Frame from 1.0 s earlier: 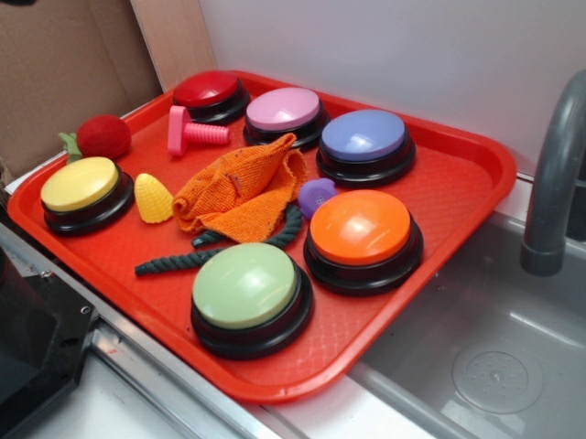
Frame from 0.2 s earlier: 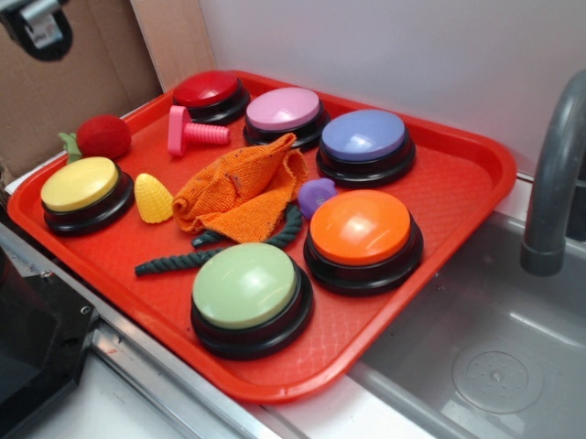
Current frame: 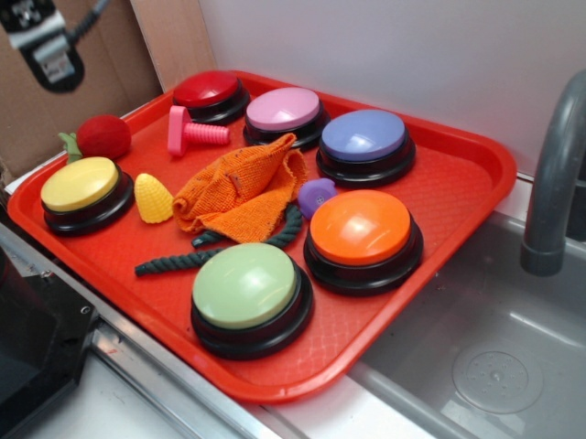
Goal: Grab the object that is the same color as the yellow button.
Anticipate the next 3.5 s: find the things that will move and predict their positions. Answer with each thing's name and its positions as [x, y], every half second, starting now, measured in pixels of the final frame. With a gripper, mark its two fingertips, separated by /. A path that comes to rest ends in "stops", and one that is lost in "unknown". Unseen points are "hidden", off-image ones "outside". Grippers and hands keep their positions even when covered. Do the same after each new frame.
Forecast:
yellow toy corn: [154, 198] [154, 198] [154, 198] [154, 199] [155, 200] [157, 189] [165, 139] [174, 71]
robot's right gripper: [60, 45]/[82, 77] [127, 101]/[131, 148] [177, 146]/[175, 190] [184, 169]/[177, 214] [174, 182]/[166, 227] [171, 194]/[167, 226] [178, 145]/[183, 171] [185, 56]/[203, 74]

